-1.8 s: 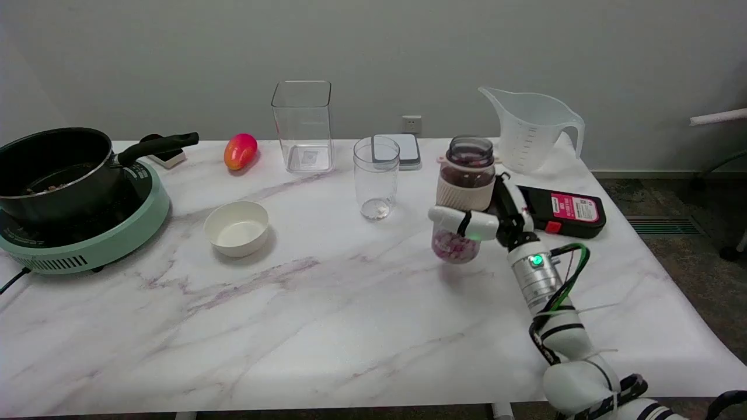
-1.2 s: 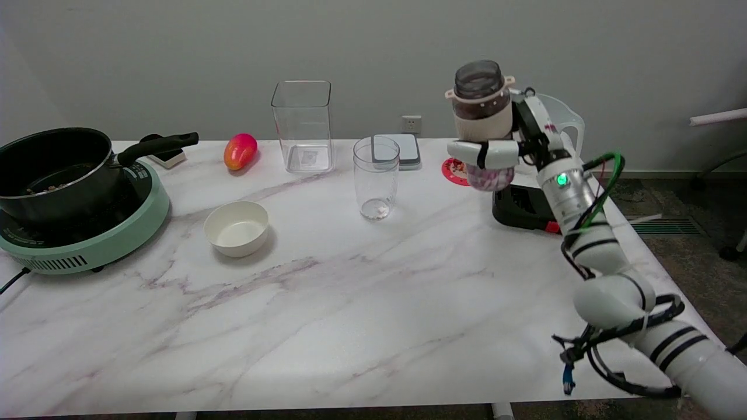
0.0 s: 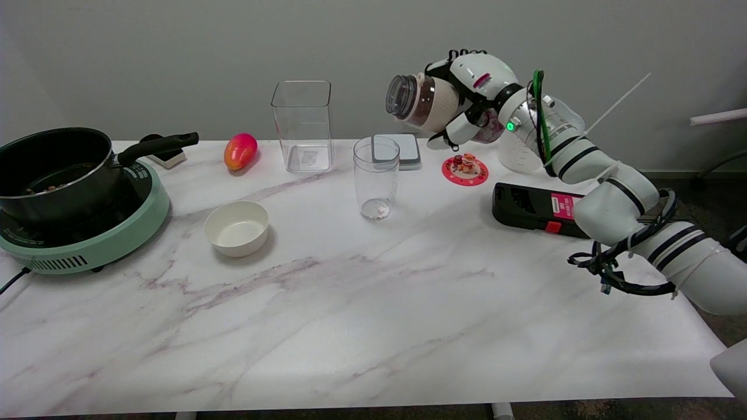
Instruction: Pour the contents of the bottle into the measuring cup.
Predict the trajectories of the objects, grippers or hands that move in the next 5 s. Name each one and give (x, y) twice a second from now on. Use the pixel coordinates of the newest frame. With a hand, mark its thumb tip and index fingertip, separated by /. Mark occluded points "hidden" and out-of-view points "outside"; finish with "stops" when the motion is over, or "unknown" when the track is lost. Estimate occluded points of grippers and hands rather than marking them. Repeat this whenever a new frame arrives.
clear bottle with beige sleeve: (447, 108) (460, 113) (467, 117) (456, 114) (444, 110) (431, 104) (428, 112) (430, 114) (431, 110) (429, 103) (423, 98)
small pink and white pieces: (487, 128) (500, 128) (507, 127) (496, 124) (483, 117) (468, 107) (464, 112) (458, 114) (445, 114) (427, 113) (412, 112)
five-fingered robot hand: (430, 144)/(431, 77) (446, 147)/(443, 82) (458, 150)/(449, 85) (450, 148)/(436, 85) (441, 145)/(422, 84) (431, 140)/(407, 79) (431, 148)/(404, 90) (435, 149)/(404, 92) (437, 145)/(403, 89) (437, 138)/(401, 83) (433, 133)/(395, 78)

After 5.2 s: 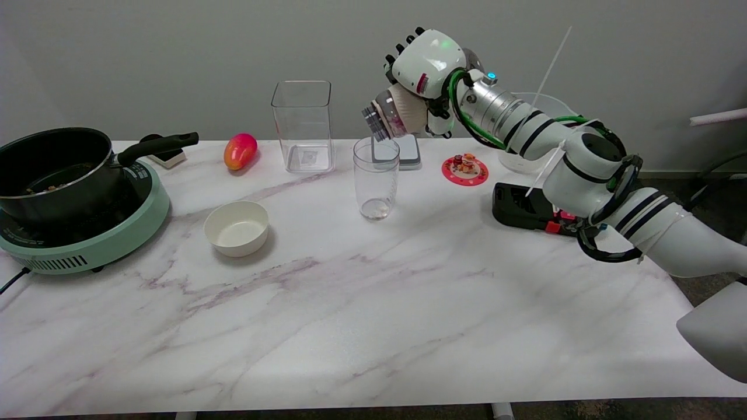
clear bottle with beige sleeve: (421, 96) (423, 94) (423, 93) (424, 90) (425, 90) (424, 91) (424, 91) (424, 88) (421, 84) stops
small pink and white pieces: (407, 112) (399, 118) (387, 156) (382, 177) (379, 189) (377, 197) (376, 203) stops
five-fingered robot hand: (431, 131)/(392, 76) (433, 129)/(392, 76) (435, 128)/(392, 75) (436, 124)/(391, 74) (437, 123)/(390, 76) (437, 124)/(389, 79) (438, 124)/(388, 81) (438, 120)/(387, 79) (436, 115)/(384, 76) stops

